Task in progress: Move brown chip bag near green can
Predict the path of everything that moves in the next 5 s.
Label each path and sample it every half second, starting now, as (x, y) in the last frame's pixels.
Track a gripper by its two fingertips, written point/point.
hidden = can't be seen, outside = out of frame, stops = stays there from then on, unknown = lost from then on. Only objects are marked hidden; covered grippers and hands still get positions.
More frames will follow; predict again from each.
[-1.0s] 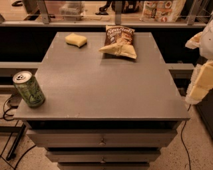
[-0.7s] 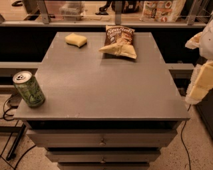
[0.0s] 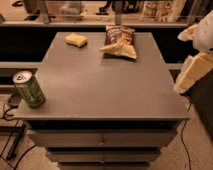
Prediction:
brown chip bag: (119, 42) (119, 42) (119, 42) (119, 42) (119, 42) (119, 42) (119, 42) (119, 42) (118, 41) (115, 40) (115, 39)
robot gripper: (177, 89)/(179, 37) (167, 79)/(172, 31) (161, 72)/(169, 27) (153, 70)/(164, 29) (145, 68)/(159, 31) (132, 61)/(151, 31) (123, 57)/(141, 33) (118, 56)/(132, 35) (112, 54)/(124, 38) (112, 49)/(115, 42) (115, 40)/(116, 37)

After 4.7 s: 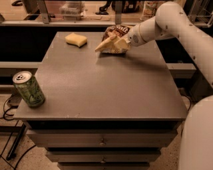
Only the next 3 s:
brown chip bag: (115, 40) (115, 39) (110, 44) (104, 50) (98, 57) (87, 71) (81, 79)
robot gripper: (115, 45)/(115, 41) (116, 38)/(116, 35) (112, 40)/(112, 37) (105, 47)/(106, 43) (99, 53)/(100, 49) (87, 72)/(88, 67) (81, 85)/(82, 80)

